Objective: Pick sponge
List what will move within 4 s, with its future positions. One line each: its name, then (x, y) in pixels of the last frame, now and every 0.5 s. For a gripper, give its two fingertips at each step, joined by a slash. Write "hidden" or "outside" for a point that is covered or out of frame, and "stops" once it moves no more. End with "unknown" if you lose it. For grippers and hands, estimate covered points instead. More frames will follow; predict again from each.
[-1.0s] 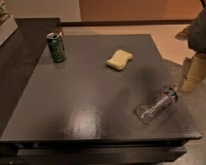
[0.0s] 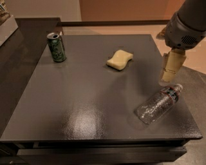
yellow sponge: (119, 60) (119, 60) (119, 60) (119, 60) (119, 60) (119, 60) (119, 60) (119, 55) (119, 47)
robot gripper: (163, 84)/(158, 37) (149, 80)/(143, 39) (134, 75)/(128, 40) (130, 75)/(118, 41) (128, 74)/(115, 45) (126, 72)/(115, 49) (124, 69)/(116, 53) (123, 65)/(116, 49) (123, 57)/(116, 41)

